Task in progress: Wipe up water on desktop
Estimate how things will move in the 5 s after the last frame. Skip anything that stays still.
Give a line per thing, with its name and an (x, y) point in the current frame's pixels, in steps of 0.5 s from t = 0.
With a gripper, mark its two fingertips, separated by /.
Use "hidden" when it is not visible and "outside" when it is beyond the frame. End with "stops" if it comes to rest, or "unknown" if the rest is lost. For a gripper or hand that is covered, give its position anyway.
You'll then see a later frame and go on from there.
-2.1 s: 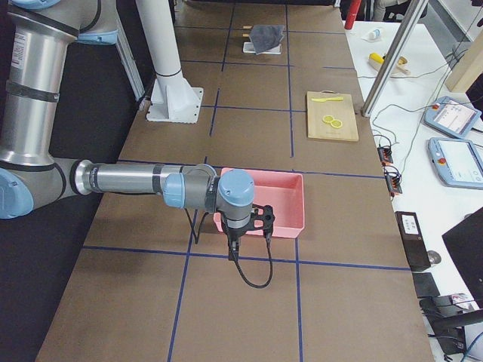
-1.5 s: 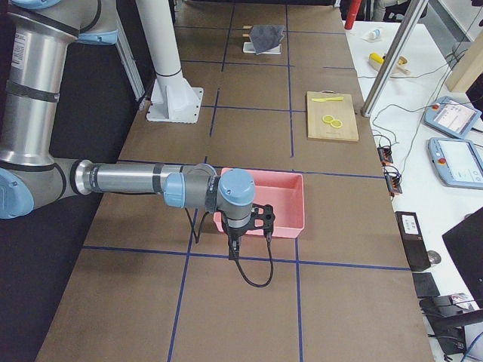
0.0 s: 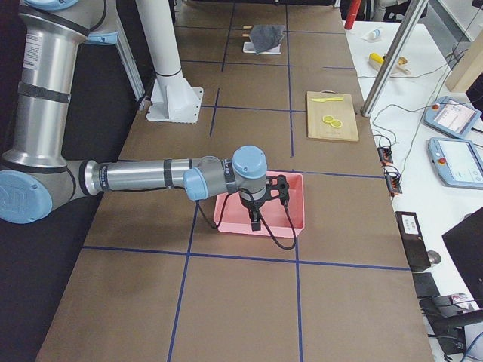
gray cloth: (266, 38) (266, 38) (266, 38) (266, 37) (266, 36) (266, 36) (269, 36) (273, 39) (276, 43) (280, 49) (281, 56)
robot's left gripper: (278, 3)/(276, 9) (273, 17)/(273, 22) (271, 22)/(270, 27) (270, 26)/(270, 28) (270, 27)/(270, 27) (270, 26)/(270, 26) (270, 22)/(270, 22) (277, 20)/(277, 20) (280, 26)/(280, 26) (282, 36)/(282, 36) (283, 40)/(283, 40)
robot's right gripper: (253, 201)/(256, 226) (253, 201)/(256, 225) (253, 202)/(256, 226) (253, 202)/(256, 226) (253, 202)/(256, 226) (253, 202)/(256, 226) (256, 194)/(263, 217) (268, 161)/(281, 178) (276, 132)/(292, 145) (276, 100)/(293, 109) (270, 82)/(287, 88)

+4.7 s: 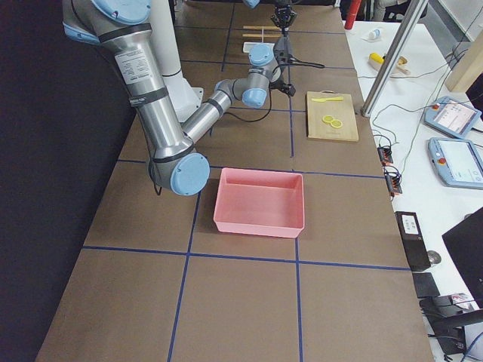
gray cloth: (281, 52) (280, 59) (277, 62) (274, 64) (272, 66) (272, 66) (271, 69) (270, 74) (277, 86) (282, 103) (282, 126)
robot's left gripper: (283, 38)/(284, 38) (280, 42)/(281, 42) (275, 49)/(276, 49) (274, 50)/(274, 50) (271, 51)/(272, 51) (271, 51)/(272, 51) (270, 51)/(273, 50) (264, 50)/(277, 48) (264, 48)/(274, 48) (269, 41)/(273, 46) (278, 22)/(274, 30)
robot's right gripper: (273, 89)/(290, 96) (266, 77)/(283, 82) (263, 73)/(280, 77) (261, 72)/(278, 77) (261, 72)/(277, 77) (266, 74)/(269, 76) (267, 74)/(268, 75) (269, 78)/(269, 78) (273, 87)/(273, 88) (285, 98)/(286, 99) (293, 112)/(293, 112)

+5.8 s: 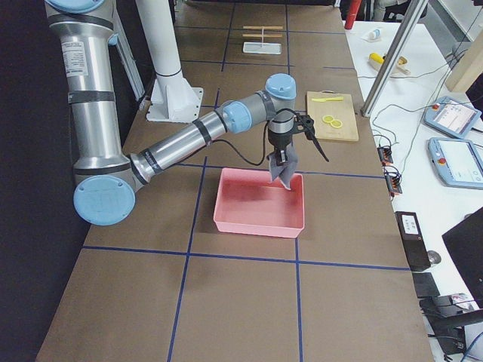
gray cloth: (283, 166) (276, 154) (270, 143) (263, 131) (265, 127) (267, 131) (270, 137) (272, 142) (272, 156) (272, 170) (267, 184)
robot's right gripper: (280, 162)/(280, 163) (282, 152)/(282, 152) (270, 123)/(271, 123) (257, 123)/(257, 123) (259, 109)/(259, 110) (261, 120)/(261, 120) (263, 151)/(263, 151) (269, 134)/(269, 135) (273, 126)/(273, 127) (268, 158)/(268, 158) (256, 184)/(256, 185)

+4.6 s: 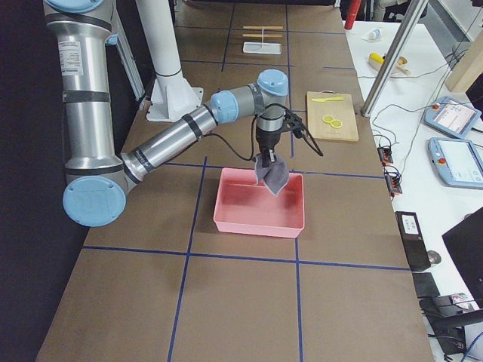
gray cloth: (272, 173) (265, 187) (260, 198) (258, 203) (256, 208) stops
robot's right gripper: (265, 165)/(265, 166) (256, 185)/(256, 186) (255, 180)/(258, 192) (252, 178)/(258, 199) (250, 193)/(253, 216) (241, 213)/(242, 238) (244, 225)/(243, 251) (245, 227)/(245, 253) (245, 225)/(245, 251) (246, 224)/(246, 249) (247, 223)/(248, 248)

